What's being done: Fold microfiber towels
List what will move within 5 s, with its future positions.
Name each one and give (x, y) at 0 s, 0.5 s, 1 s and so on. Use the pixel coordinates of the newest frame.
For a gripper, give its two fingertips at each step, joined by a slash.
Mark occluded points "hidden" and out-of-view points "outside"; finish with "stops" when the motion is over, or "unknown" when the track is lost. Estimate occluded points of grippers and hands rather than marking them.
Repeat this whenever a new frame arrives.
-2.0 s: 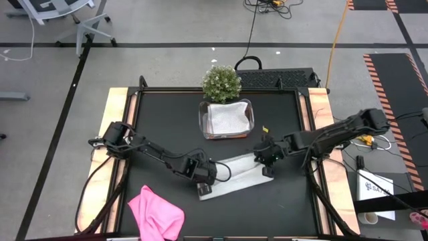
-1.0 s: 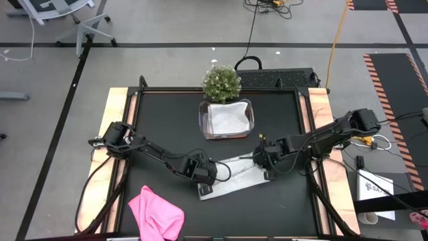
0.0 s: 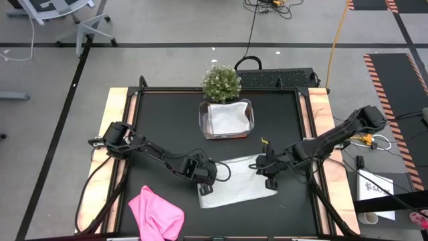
robot's left gripper: (209, 176)/(209, 177) (207, 176)/(207, 176) (204, 180)/(204, 180) (207, 178)/(207, 178) (207, 178)/(207, 178) (207, 178)/(207, 178) (207, 178)/(207, 178) (206, 186)/(206, 187) (204, 191)/(204, 192) (205, 190)/(205, 191) (208, 184)/(208, 185)
robot's right gripper: (256, 174)/(256, 174) (259, 179)/(259, 179) (257, 176)/(257, 176) (258, 159)/(258, 156) (259, 154)/(261, 147) (260, 159)/(262, 153) (262, 157)/(262, 157) (263, 157)/(263, 157) (262, 157)/(262, 157) (257, 159)/(257, 159) (239, 162)/(239, 162)

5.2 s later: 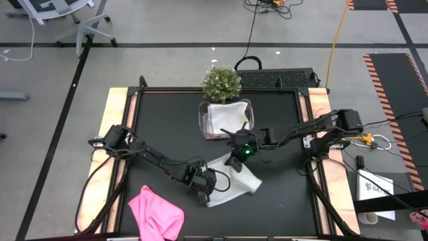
robot's left gripper: (209, 184)/(209, 184) (208, 184)/(208, 184) (209, 183)/(209, 184) (208, 183)/(208, 184) (209, 183)/(209, 183) (207, 181)/(207, 181) (209, 183)/(209, 184) (209, 182)/(208, 183) (210, 174)/(206, 180) (212, 168)/(208, 174) (214, 169)/(211, 175)
robot's right gripper: (225, 164)/(225, 164) (208, 169)/(208, 169) (206, 165)/(206, 164) (208, 166)/(208, 163) (230, 187)/(230, 182) (231, 184)/(231, 179) (237, 181)/(237, 175) (241, 177)/(241, 171) (241, 177)/(241, 171) (239, 174)/(240, 169) (240, 170)/(241, 166)

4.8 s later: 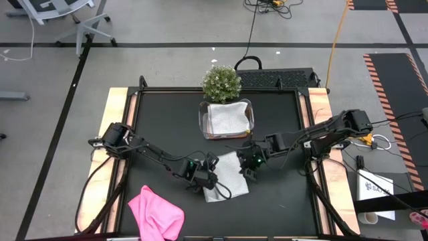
white microfiber towel: (223, 177) (223, 177) (218, 177) (215, 178) (215, 178) (214, 178) (209, 179) (207, 180) (207, 180) (207, 180) (219, 176)
robot's left gripper: (215, 168)/(211, 174) (219, 170)/(215, 176) (212, 170)/(208, 176) (208, 173)/(203, 179) (207, 174)/(204, 179) (202, 176)/(202, 176) (194, 178)/(194, 178) (189, 182)/(188, 183) (190, 181)/(188, 183) (190, 186)/(190, 187) (190, 186)/(190, 188)
robot's right gripper: (239, 173)/(240, 168) (241, 172)/(242, 171) (242, 174)/(242, 173) (242, 174)/(242, 173) (241, 174)/(242, 173) (241, 174)/(241, 173) (241, 174)/(241, 173) (241, 174)/(241, 173) (228, 172)/(228, 172) (218, 175)/(218, 175) (232, 173)/(232, 173)

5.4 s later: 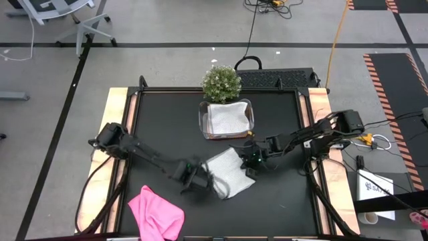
robot's left gripper: (201, 176)/(201, 176) (229, 165)/(229, 165) (218, 169)/(218, 169) (218, 169)/(218, 169) (218, 169)/(218, 169) (218, 169)/(218, 169) (218, 169)/(218, 169) (218, 169)/(218, 169) (217, 167)/(217, 168) (214, 160)/(215, 161) (215, 162)/(215, 164)
robot's right gripper: (240, 168)/(240, 168) (236, 167)/(236, 167) (236, 174)/(236, 174) (250, 188)/(250, 188) (243, 180)/(243, 180) (237, 179)/(237, 179) (229, 163)/(229, 163) (229, 167)/(229, 167) (237, 171)/(237, 170) (245, 171)/(245, 167) (242, 179)/(241, 173)

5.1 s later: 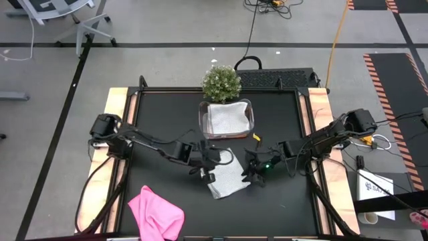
white microfiber towel: (225, 173) (224, 174) (223, 178) (221, 182) stops
robot's left gripper: (217, 163)/(218, 165) (214, 171)/(214, 173) (211, 182)/(212, 184) (214, 185)/(215, 186) (208, 165)/(208, 167) (208, 166)/(208, 168) (207, 168)/(207, 170) (211, 168)/(211, 170) (206, 162)/(207, 173) stops
robot's right gripper: (242, 181)/(241, 176) (240, 181)/(240, 181) (242, 182)/(242, 182) (238, 171)/(238, 171) (242, 166)/(242, 162) (242, 167)/(242, 160) (242, 167)/(242, 160) (242, 167)/(243, 160) (242, 165)/(242, 158) (238, 167)/(239, 161) (238, 173)/(239, 167)

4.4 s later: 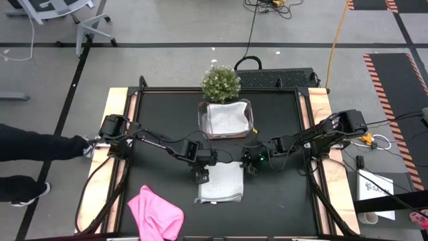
white microfiber towel: (221, 182) (221, 183) (220, 183) (221, 175) (224, 155) (227, 134) (229, 121) stops
robot's left gripper: (205, 163)/(207, 173) (205, 163)/(207, 173) (205, 170)/(206, 171) (206, 164)/(206, 164) (211, 140)/(211, 140) (213, 116)/(213, 116) (210, 105)/(210, 105) (208, 108)/(209, 109) (209, 110)/(210, 110) (208, 107)/(209, 108) (209, 106)/(213, 109)
robot's right gripper: (240, 166)/(241, 160) (238, 173)/(239, 166) (238, 171)/(238, 169) (238, 171)/(238, 170) (241, 146)/(241, 146) (244, 119)/(244, 119) (246, 104)/(246, 104) (243, 106)/(243, 106) (243, 107)/(243, 107) (244, 107)/(246, 103) (242, 108)/(245, 103)

